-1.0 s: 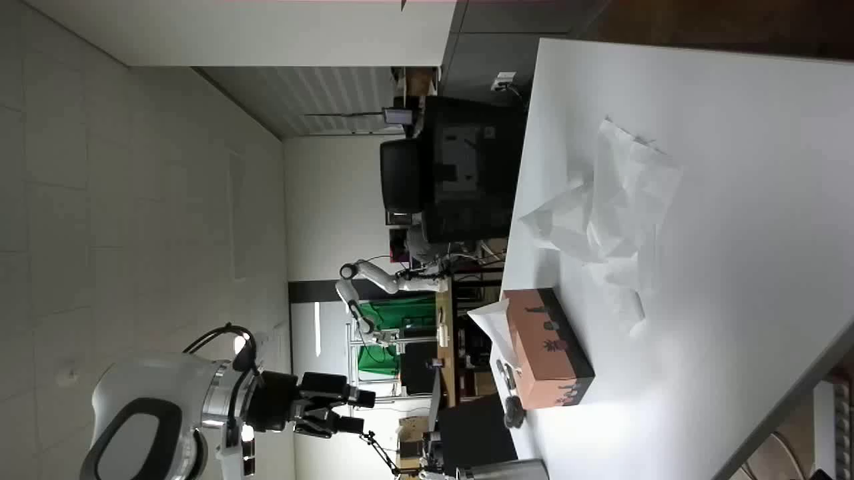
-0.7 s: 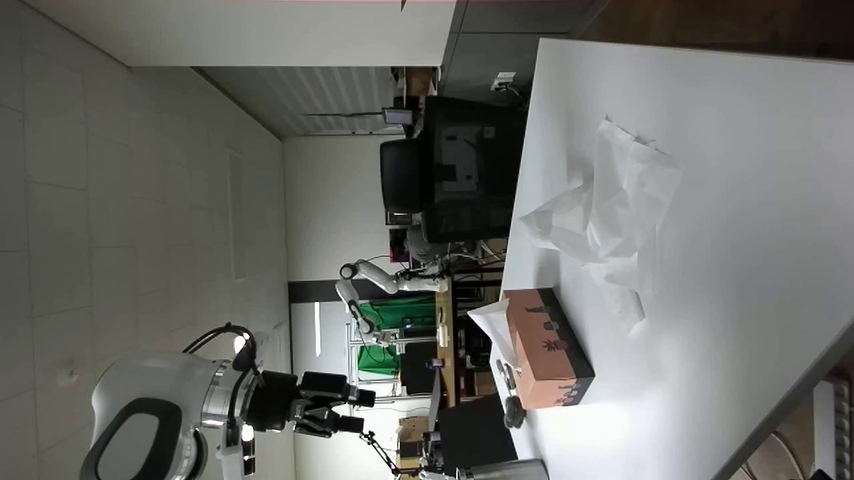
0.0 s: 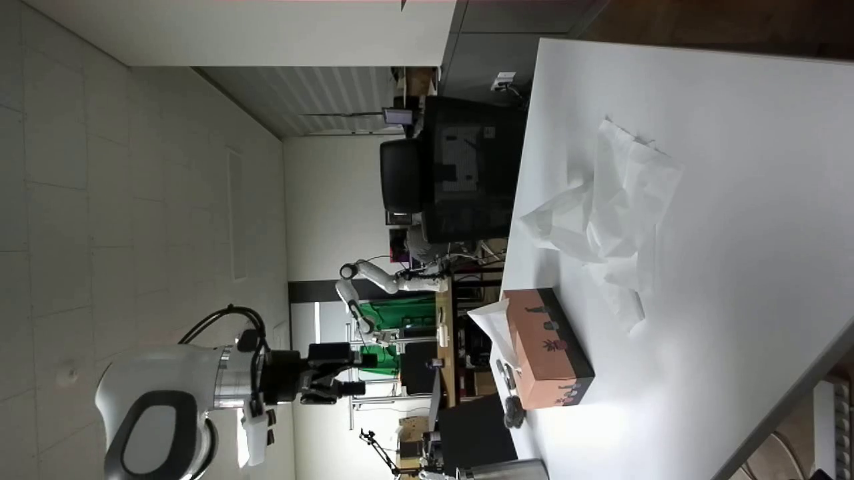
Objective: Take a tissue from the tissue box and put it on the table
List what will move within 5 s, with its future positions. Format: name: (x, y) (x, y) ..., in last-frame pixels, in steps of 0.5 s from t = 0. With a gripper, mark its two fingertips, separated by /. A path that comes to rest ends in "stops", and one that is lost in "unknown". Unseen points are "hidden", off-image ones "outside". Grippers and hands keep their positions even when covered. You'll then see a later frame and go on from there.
white tissue: (496, 328) (496, 328) (496, 328) (496, 328) (496, 328) (498, 329) (497, 327) (481, 317) (466, 293) (474, 234) (533, 197)
black robot gripper: (376, 360)/(364, 388) (407, 301)/(395, 331) (444, 279)/(432, 292) (483, 283)/(469, 291) (491, 306)/(474, 314) (487, 311)/(474, 317) (481, 313)/(475, 315) (449, 297)/(444, 300) (422, 272)/(418, 274) (435, 226)/(431, 229) (503, 190)/(498, 194)

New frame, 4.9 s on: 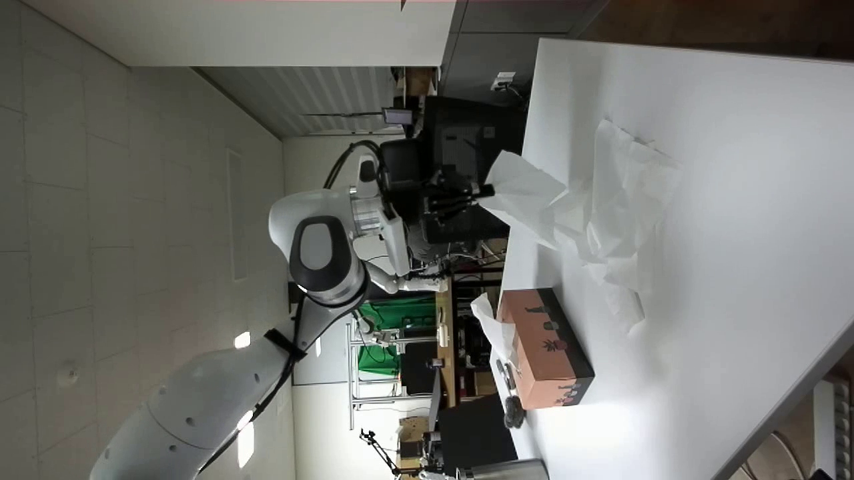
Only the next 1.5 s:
white tissue: (526, 196) (578, 201) (575, 211) (569, 208)
black robot gripper: (494, 189)/(490, 193) (556, 195)/(550, 199) (570, 183)/(560, 196) (542, 186)/(535, 200)

